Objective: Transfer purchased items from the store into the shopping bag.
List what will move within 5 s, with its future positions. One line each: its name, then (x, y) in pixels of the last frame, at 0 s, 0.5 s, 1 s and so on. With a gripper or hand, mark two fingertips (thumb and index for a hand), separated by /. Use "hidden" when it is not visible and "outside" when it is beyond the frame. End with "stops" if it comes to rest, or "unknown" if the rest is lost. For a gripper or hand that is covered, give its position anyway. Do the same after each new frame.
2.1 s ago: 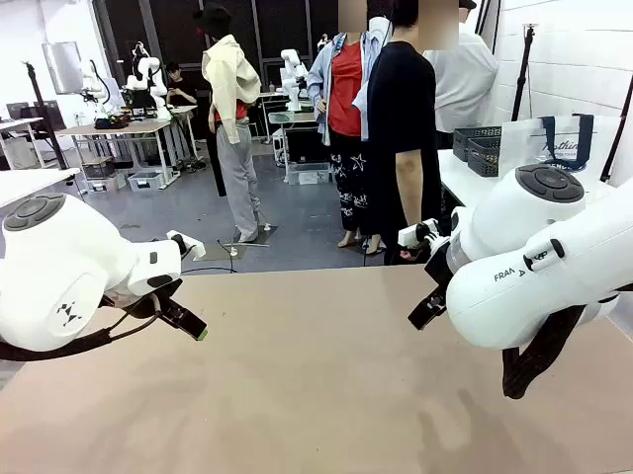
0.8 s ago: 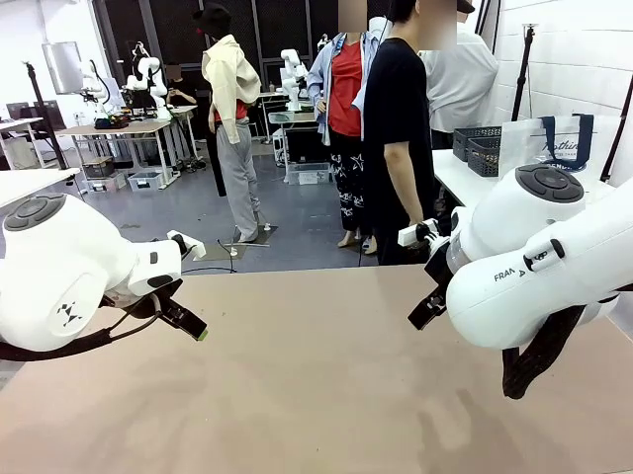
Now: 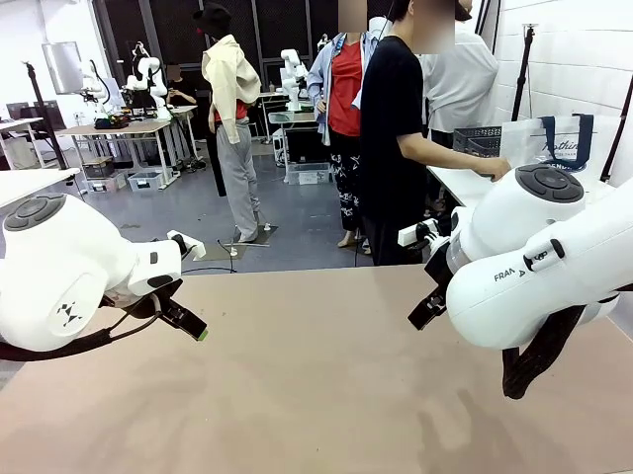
translucent shopping bag with navy handles: (558, 155) (542, 157) (482, 146) (425, 164) (381, 200) (348, 252) (334, 293) (330, 301) stops
hand on the left: (506, 162)/(509, 173) (489, 159)/(491, 170) (424, 152)/(426, 162) (383, 171)/(385, 181) (352, 197)/(352, 210) (322, 230)/(319, 246) (306, 253)/(302, 270) (306, 248)/(301, 265) (311, 246)/(306, 261) (310, 252)/(305, 266) (306, 255)/(300, 268)
hand on the right: outside (435, 176)/(441, 182) outside outside outside (380, 260)/(385, 278) (370, 296)/(379, 316) (375, 279)/(388, 305) (404, 248)/(415, 270) (414, 244)/(421, 258) (406, 241)/(413, 254)
robot's left gripper: (202, 338)/(171, 319) (206, 350)/(175, 329) (206, 348)/(175, 327) (206, 348)/(175, 327) (206, 348)/(175, 327) (206, 348)/(175, 327) (206, 348)/(175, 327) (206, 348)/(175, 328) (230, 335)/(195, 323) (257, 306)/(219, 298) (276, 267)/(238, 258)
robot's right gripper: (448, 302)/(415, 326) (446, 304)/(413, 328) (445, 304)/(413, 328) (445, 304)/(413, 328) (445, 304)/(413, 328) (445, 304)/(413, 328) (445, 304)/(413, 328) (445, 304)/(413, 328) (443, 299)/(408, 319) (458, 257)/(420, 274) (460, 211)/(420, 226)

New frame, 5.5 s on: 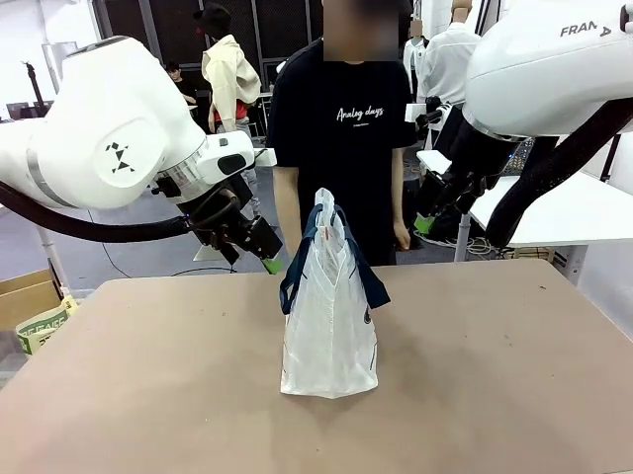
translucent shopping bag with navy handles: (330, 301) (330, 301) (330, 301) (330, 302) (330, 303) (330, 303) (330, 303) (330, 302) (325, 297) stops
dark gray plastic basket: (510, 156) (510, 156) (510, 156) (510, 156) (510, 156) (519, 152) (532, 147) (527, 151) (515, 168) (504, 184) (494, 222)
brown spiral notebook: hidden hidden hidden (505, 157) (505, 157) (514, 155) (525, 150) (519, 155) (505, 172) (491, 188) (477, 218)
yellow tape measure: hidden hidden hidden hidden hidden hidden hidden hidden hidden (529, 193) (522, 234)
hand on the left: (302, 258)/(296, 271) (352, 254)/(346, 266) (403, 249)/(395, 261) (431, 247)/(423, 257) (427, 246)/(418, 257) (421, 245)/(412, 256) (409, 246)/(401, 257) (388, 247)/(380, 257) (354, 237)/(346, 249) (319, 228)/(311, 242) (308, 231)/(300, 245)
hand on the right: (398, 238)/(405, 250) (426, 201)/(431, 214) (454, 164)/(457, 178) (473, 142)/(475, 156) (479, 143)/(479, 157) (485, 138)/(482, 154) (490, 131)/(488, 150) (483, 133)/(477, 149) (470, 143)/(461, 158) (458, 153)/(446, 167) (455, 178)/(453, 192)
robot's left gripper: (276, 271)/(238, 261) (278, 265)/(240, 257) (301, 222)/(254, 229) (319, 218)/(272, 230) (327, 228)/(282, 241) (329, 229)/(285, 243) (328, 229)/(284, 243) (319, 236)/(277, 247) (308, 254)/(283, 259) (287, 254)/(284, 255) (264, 263)/(263, 263)
robot's right gripper: (460, 213)/(420, 228) (455, 212)/(414, 225) (398, 191)/(356, 194) (385, 189)/(343, 189) (375, 215)/(333, 214) (372, 210)/(330, 208) (368, 208)/(326, 205) (367, 227)/(325, 225) (355, 234)/(330, 233) (348, 233)/(344, 233) (383, 235)/(382, 235)

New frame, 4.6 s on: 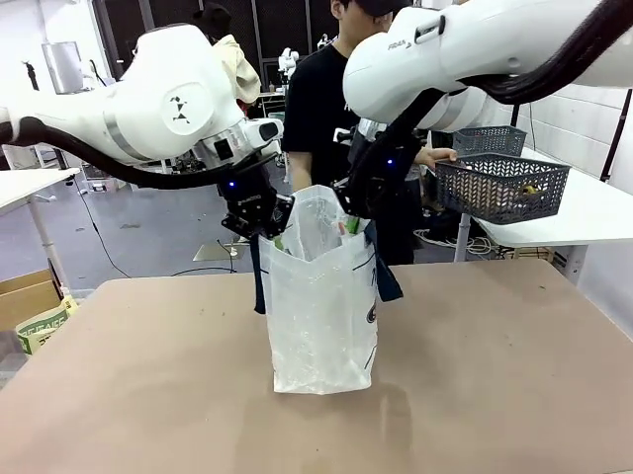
dark gray plastic basket: (501, 188) (493, 231) (503, 283) (508, 300) (510, 308) stops
brown spiral notebook: (489, 192) (477, 226) (482, 271) (484, 287) (485, 295) (485, 298) (507, 256) (551, 202) (552, 195) (543, 198) (535, 201)
marker with blue cap: hidden (487, 269) (494, 320) (499, 339) (503, 347) (504, 351) (504, 351) (504, 351) (506, 351) (508, 328) (509, 301)
black tool with knobs: hidden hidden hidden hidden hidden hidden (477, 312) (477, 312) (483, 324) (503, 312) (526, 293)
yellow tape measure: (529, 193) (522, 244) (535, 298) (542, 315) (545, 323) stops
yellow pencil: hidden hidden (480, 346) (484, 355) (489, 366) stops
hand on the left: (313, 226)/(305, 240) (309, 233)/(301, 246) (325, 233)/(318, 246) (357, 218)/(356, 232) (393, 201)/(397, 214) (431, 208)/(435, 224) (460, 222)/(460, 245) (487, 285)/(473, 305) (500, 319)/(487, 336) (500, 310)/(486, 331) (498, 296)/(481, 320)
hand on the right: (455, 155)/(443, 169) (455, 184)/(457, 198) (465, 219)/(474, 234) (468, 218)/(480, 234) (468, 208)/(483, 224) (490, 256)/(510, 266) (517, 232)/(536, 233) (546, 176)/(559, 168) (544, 175)/(556, 165) (538, 178)/(549, 169) (532, 180)/(543, 173)
robot's left gripper: (279, 254)/(279, 254) (263, 266)/(262, 266) (260, 268)/(259, 268) (240, 260)/(240, 260) (235, 261)/(234, 261) stops
robot's right gripper: (353, 232)/(352, 232) (386, 234)/(385, 235) (387, 233)/(386, 233) (392, 231)/(391, 231) stops

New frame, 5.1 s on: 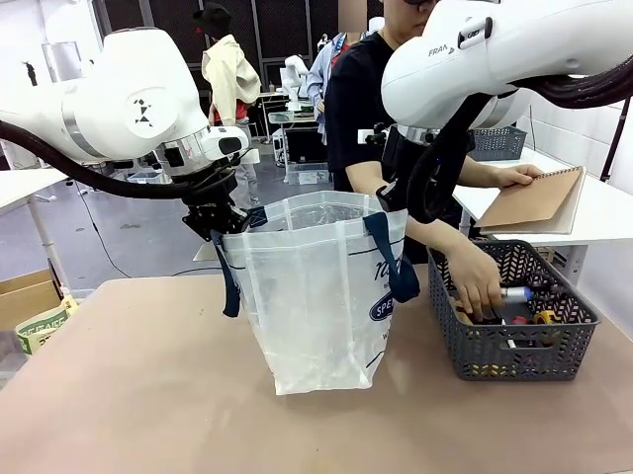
brown spiral notebook: (533, 201) (457, 190) (381, 179) (306, 168) (301, 245) (304, 294) (306, 325) stops
marker with blue cap: (509, 295) (431, 246) (352, 196) (273, 146) (282, 146) (296, 168) (305, 186) hidden hidden hidden hidden
black tool with knobs: (530, 289) (444, 237) (358, 185) (272, 133) (282, 130) (305, 164) (318, 224) (316, 306) (315, 355) stops
black stapler: (485, 317) (485, 317) (485, 317) (485, 317) (485, 317) (485, 317) (485, 317) (485, 317) (486, 316) (494, 303) (507, 296)
small tape roll: (465, 309) (465, 309) (465, 309) (465, 309) (465, 309) (465, 309) (465, 309) (465, 309) (465, 309) (470, 310) (479, 311)
hand on the left: (497, 293)/(480, 318) (421, 244)/(410, 264) (344, 194)/(341, 210) (267, 144)/(271, 156) (281, 151)/(288, 157) (298, 159)/(294, 172) (325, 161)/(315, 177) (362, 144)/(361, 158) (422, 200)/(420, 216) (477, 302)/(468, 320) (478, 303)/(473, 321)
hand on the right: (531, 181)/(542, 174) (470, 173)/(477, 175) (410, 166)/(412, 176) (349, 158)/(347, 178) (327, 203)/(345, 224) (342, 195)/(354, 209) (378, 200)/(389, 210) (437, 227)/(455, 242) (477, 266)/(498, 281) (482, 290)/(511, 302) (485, 284)/(527, 300)

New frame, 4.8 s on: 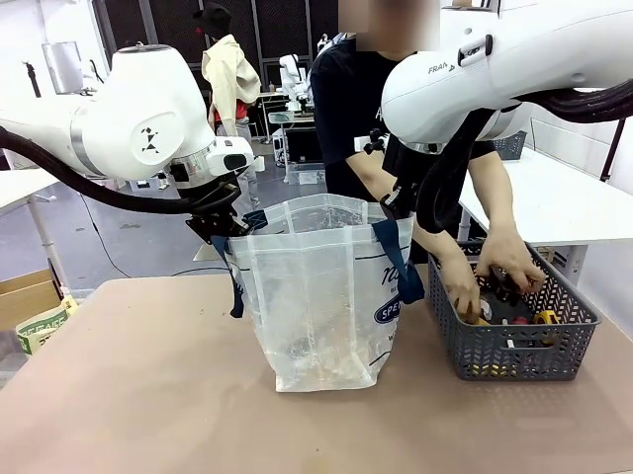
yellow tape measure: (546, 326) (544, 326) (524, 271) (422, 195) (345, 179) (332, 228) (345, 300) (355, 330) stops
black stapler: (503, 287) (513, 308) (511, 252) (429, 177) (351, 158) (329, 188) (323, 297) (321, 361) (321, 366) stops
small tape roll: (478, 311) (482, 311) hidden (310, 145) (307, 152) (303, 188) (298, 291) (296, 346) stops
yellow utility knife: (477, 323) (479, 323) (468, 260) (381, 176) (319, 174) (305, 220) (297, 299) (295, 342) stops
hand on the left: (477, 302)/(472, 321) (480, 304)/(476, 322) (463, 256)/(463, 271) (376, 176)/(381, 189) (316, 148)/(317, 169) (308, 184)/(299, 210) (312, 193)/(290, 221) (358, 196)/(338, 222) (428, 213)/(422, 234) (476, 261)/(478, 279) (510, 330)/(515, 347)
hand on the right: (481, 274)/(523, 288) (493, 299)/(533, 317) (497, 240)/(529, 261) (422, 177)/(430, 198) (352, 154)/(352, 182) (327, 175)/(341, 208) (323, 169)/(334, 220) (366, 193)/(373, 241) (434, 257)/(446, 278) (482, 296)/(498, 305) (516, 318)/(537, 325)

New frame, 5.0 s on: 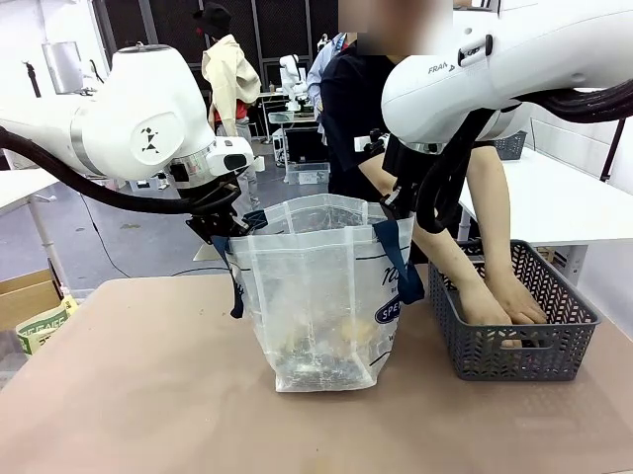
white pen: hidden (506, 341) (511, 305) hidden (324, 162) (318, 242) (312, 341) stops
red and black pen: hidden (526, 340) (513, 287) (420, 183) (326, 182) (327, 237) (327, 347) stops
yellow pencil: hidden hidden (469, 290) (368, 185) (301, 184) (298, 225) hidden hidden hidden hidden hidden
hand on the left: (510, 330)/(515, 347) (497, 327)/(490, 346) (477, 275)/(466, 293) (376, 176)/(369, 189) (312, 172)/(297, 191) (310, 203)/(293, 223) (322, 185)/(308, 209) (317, 224)/(308, 238) (314, 232)/(305, 245) (311, 232)/(302, 245) (307, 232)/(299, 246)
hand on the right: (516, 318)/(537, 325) (505, 315)/(532, 327) (491, 272)/(512, 283) (413, 166)/(419, 184) (327, 162)/(331, 188) (328, 191)/(333, 220) (376, 199)/(379, 231) (448, 239)/(459, 249) (457, 245)/(462, 257) (462, 242)/(463, 256) (467, 239)/(464, 255)

